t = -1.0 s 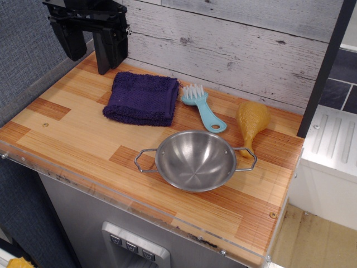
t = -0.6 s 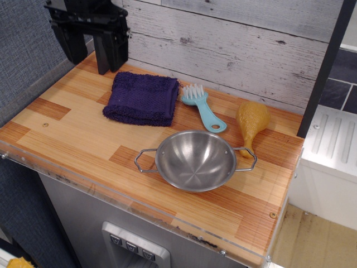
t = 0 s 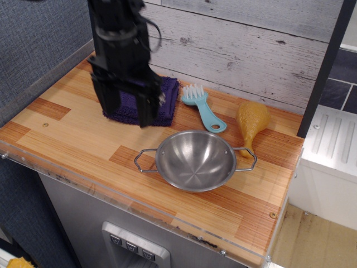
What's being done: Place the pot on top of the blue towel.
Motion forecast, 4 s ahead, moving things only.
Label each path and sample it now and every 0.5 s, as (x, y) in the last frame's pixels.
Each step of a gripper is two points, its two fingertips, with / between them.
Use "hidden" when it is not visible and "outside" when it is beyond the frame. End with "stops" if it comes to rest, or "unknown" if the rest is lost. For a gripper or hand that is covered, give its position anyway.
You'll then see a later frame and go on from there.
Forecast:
steel pot with two handles: (196, 161) (196, 161) (196, 161) (198, 164) (180, 119) (144, 71) (136, 79) (135, 84) (138, 86)
black robot gripper: (110, 113)/(146, 126) (136, 135)/(167, 151) (148, 147)/(166, 158) (157, 150)/(167, 158) (146, 101)/(153, 107) (110, 58)/(118, 64) (99, 62)/(112, 67) (89, 55)/(114, 57) (96, 31)/(139, 40)

